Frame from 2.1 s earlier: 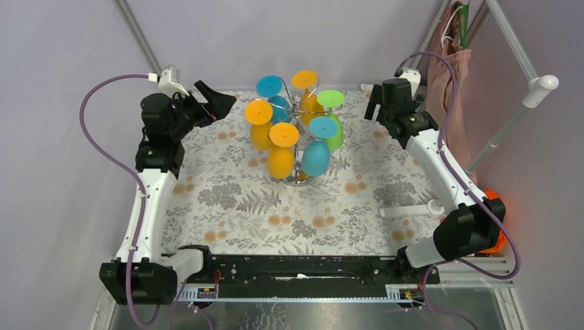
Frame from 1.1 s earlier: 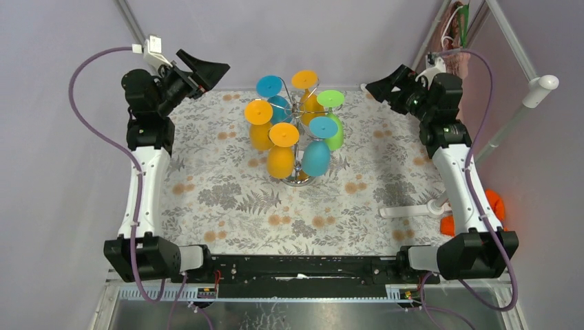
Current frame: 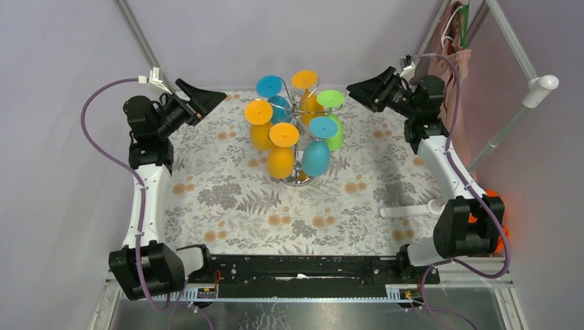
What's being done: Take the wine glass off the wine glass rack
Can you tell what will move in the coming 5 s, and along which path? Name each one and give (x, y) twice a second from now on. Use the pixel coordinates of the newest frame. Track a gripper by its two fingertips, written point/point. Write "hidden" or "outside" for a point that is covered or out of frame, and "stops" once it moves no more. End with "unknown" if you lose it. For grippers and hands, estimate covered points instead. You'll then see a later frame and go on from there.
green wine glass: (331, 124) (331, 125) (327, 120) (331, 116) (335, 112) (337, 118) (328, 123) (323, 115) (339, 103) (359, 80) (334, 57)
robot's left gripper: (219, 103)/(228, 94) (219, 106)/(228, 96) (219, 107)/(228, 98) (219, 107)/(228, 98) (219, 108)/(228, 98) (219, 109)/(228, 99) (219, 109)/(228, 99) (219, 110)/(229, 100) (219, 112)/(229, 103) (215, 99)/(225, 90) (223, 63)/(219, 60)
robot's right gripper: (347, 86)/(350, 93) (336, 93)/(339, 98) (338, 95)/(339, 97) (340, 92)/(340, 92) (347, 88)/(347, 88) (348, 97)/(348, 97) (337, 102)/(337, 102) (330, 94)/(330, 94) (346, 80)/(346, 80) (376, 61)/(376, 61) (369, 34)/(369, 34)

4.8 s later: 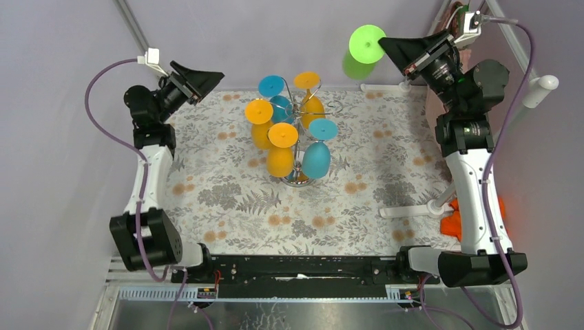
green wine glass: (361, 56) (297, 59) (267, 62) (254, 64) (250, 68) (238, 61) (197, 33) (182, 57) (188, 104) (189, 120) (191, 127)
robot's left gripper: (220, 79)/(224, 72) (229, 58)/(222, 61) (234, 62)/(226, 65) (247, 73)/(238, 79) (241, 81)/(241, 81) (235, 80)/(235, 80) (189, 5)/(189, 5) (203, 79)/(203, 79) (193, 102)/(193, 102) (196, 119)/(196, 119) (200, 123)/(201, 122)
robot's right gripper: (382, 39)/(382, 39) (325, 37)/(325, 37) (298, 37)/(298, 37) (286, 39)/(286, 39) (289, 43)/(289, 43) (293, 46)/(280, 54) (345, 41)/(335, 49) (367, 60)/(381, 62) (354, 76)/(370, 82) (352, 79)/(367, 85) (350, 82)/(365, 88)

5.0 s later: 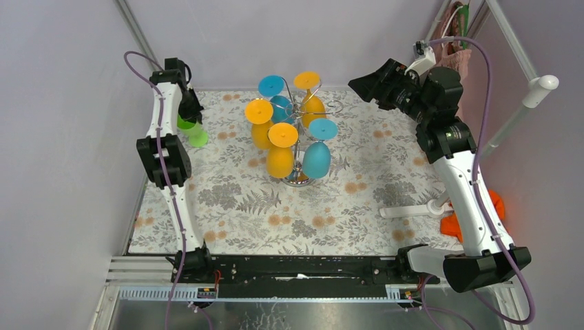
robot's left gripper: (201, 122)/(201, 122) (198, 121)/(204, 118) (192, 105)/(199, 102) (190, 68)/(199, 62) (239, 85)/(248, 82) (239, 92)/(248, 89) (239, 97)/(249, 94) (240, 97)/(249, 94) (241, 100)/(250, 97) stops
robot's right gripper: (351, 82)/(366, 87) (347, 83)/(361, 88) (341, 84)/(354, 90) (330, 70)/(342, 77) (319, 65)/(328, 73) (308, 69)/(313, 75) (308, 74)/(311, 77) (312, 71)/(313, 72) (312, 70)/(312, 70) (315, 69)/(315, 69) (322, 65)/(322, 65)

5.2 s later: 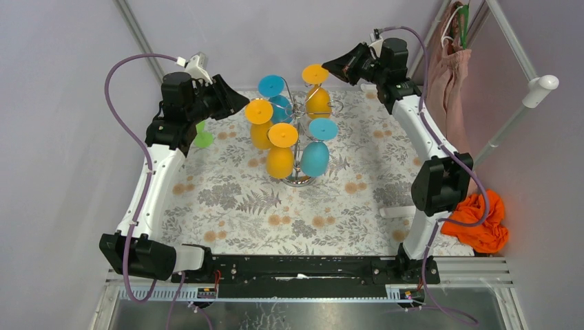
orange wine glass: (318, 96) (318, 98) (307, 103) (321, 91) (340, 80) (347, 64) (324, 59) (290, 69) (280, 70) (271, 77) (266, 80)
robot's left gripper: (244, 103)/(252, 101) (243, 103)/(252, 101) (243, 103)/(251, 100) (241, 102)/(250, 100) (238, 103)/(249, 100) (236, 82)/(248, 80) (250, 61)/(247, 65) (253, 66)/(247, 73) (259, 76)/(250, 84) (254, 93)/(250, 98) (252, 96)/(251, 97)
robot's right gripper: (324, 64)/(324, 64) (324, 67)/(324, 67) (306, 71)/(306, 71) (304, 55)/(304, 55) (338, 46)/(338, 46) (370, 27)/(370, 27) (366, 21)/(366, 21) (326, 32)/(326, 32) (311, 31)/(311, 31) (308, 36)/(308, 36) (307, 43)/(307, 43)

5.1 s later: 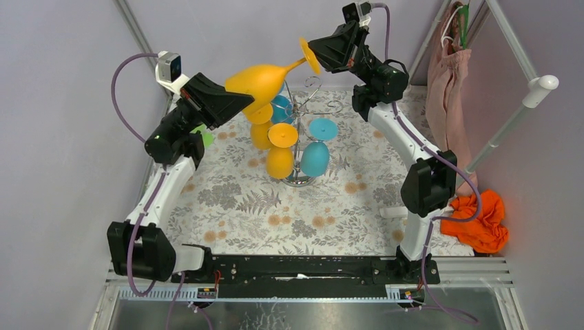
orange wine glass: (266, 80) (253, 77) (196, 27) (176, 70) (190, 95) (215, 110) (223, 123) (225, 129) stops
robot's left gripper: (252, 97)/(252, 97) (246, 97)/(246, 97) (209, 42)/(209, 42) (177, 68)/(177, 68) (202, 84)/(202, 84) (226, 105)/(226, 105) (235, 122)/(235, 122) (235, 127)/(236, 126) (232, 128)/(240, 126) (230, 114)/(241, 112) (224, 80)/(236, 75)
robot's right gripper: (308, 43)/(308, 43) (315, 45)/(296, 51) (327, 48)/(310, 57) (338, 53)/(322, 63) (337, 57)/(322, 67) (338, 58)/(324, 68) (338, 62)/(324, 72) (340, 63)/(326, 75) (340, 64)/(326, 75) (338, 68)/(325, 80) (336, 73)/(326, 84)

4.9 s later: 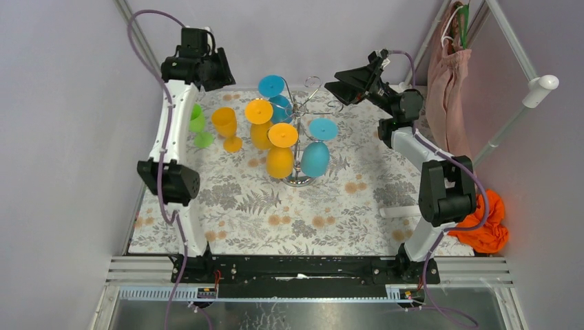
blue wine glass: (278, 104) (278, 104) (278, 104) (278, 104) (278, 104) (278, 105) (276, 101) (275, 95) (282, 94) (284, 94) (269, 89)
robot's left gripper: (223, 86)/(235, 82) (247, 85)/(254, 77) (256, 79)/(260, 71) (261, 84)/(264, 79) (264, 81)/(265, 80) (266, 85)/(267, 83) (267, 85)/(267, 85) (264, 76)/(264, 76) (268, 67)/(268, 67) (276, 78)/(276, 78) (257, 86)/(257, 86)

